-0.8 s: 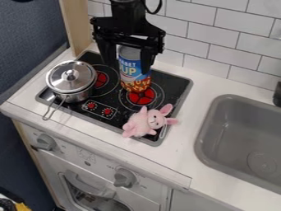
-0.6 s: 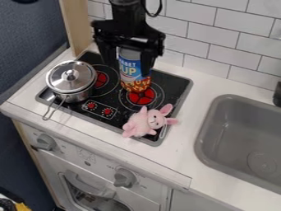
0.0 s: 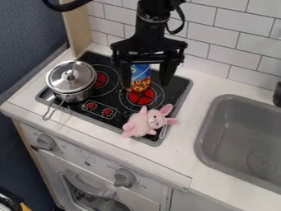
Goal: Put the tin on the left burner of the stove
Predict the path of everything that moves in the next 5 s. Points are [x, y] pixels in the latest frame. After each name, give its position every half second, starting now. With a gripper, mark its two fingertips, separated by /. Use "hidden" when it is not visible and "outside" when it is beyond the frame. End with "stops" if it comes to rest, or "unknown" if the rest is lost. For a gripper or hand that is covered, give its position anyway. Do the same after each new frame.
alphabet soup tin: [135, 67] [135, 67] [135, 67] [130, 65] [123, 62] [114, 58] [104, 56] [93, 53] [86, 51] stops
black robot gripper: [126, 88]/[164, 85] [149, 88]/[178, 76] [160, 87]/[183, 72] [155, 81]/[173, 65] [138, 72]/[154, 56] [124, 64]/[137, 48] [113, 60]/[126, 45] [103, 56]/[115, 41] [100, 48]/[112, 33] [103, 37]/[115, 20] [105, 30]/[117, 13]

